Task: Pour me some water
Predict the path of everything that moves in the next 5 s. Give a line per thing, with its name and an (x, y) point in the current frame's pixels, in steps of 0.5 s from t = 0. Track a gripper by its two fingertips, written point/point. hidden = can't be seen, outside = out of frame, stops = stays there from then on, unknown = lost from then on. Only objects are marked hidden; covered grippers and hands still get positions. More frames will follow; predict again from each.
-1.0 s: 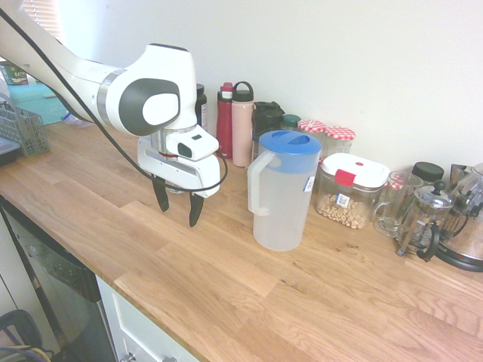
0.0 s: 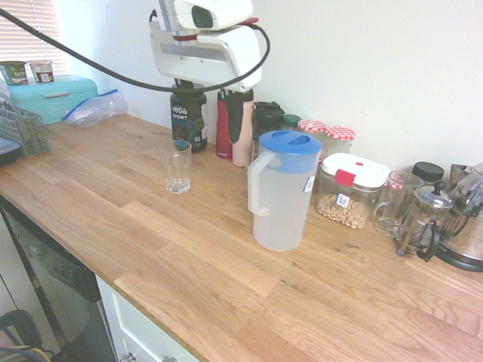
translucent pitcher with blue lid: (283, 190) (283, 190) (283, 190) (283, 190) (279, 188) (266, 172) (230, 147) (204, 139) (202, 144) (200, 150) (202, 152)
gripper: (229, 135)/(198, 124) (266, 162)/(233, 149) (275, 180)/(242, 166) (270, 180)/(250, 171) (263, 178)/(255, 175) (256, 170)/(253, 170) (222, 125)/(218, 125) (186, 119)/(183, 120) (192, 111)/(190, 112) (193, 115)/(190, 116) (195, 107)/(193, 109)

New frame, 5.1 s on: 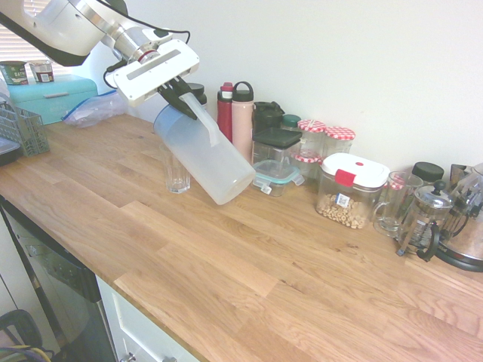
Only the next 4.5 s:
translucent pitcher with blue lid: (204, 152) (201, 155) (186, 142) (210, 149) (233, 165) (285, 174) (289, 189) (283, 192) (282, 195) (281, 196)
gripper: (196, 107)/(194, 109) (195, 110)/(193, 111) (190, 103)/(187, 104) (219, 121)/(216, 122) (234, 146)/(230, 146) (276, 160)/(273, 160) (271, 175)/(269, 175) (272, 177)/(269, 177) (274, 182)/(267, 180) (254, 193)/(234, 185)

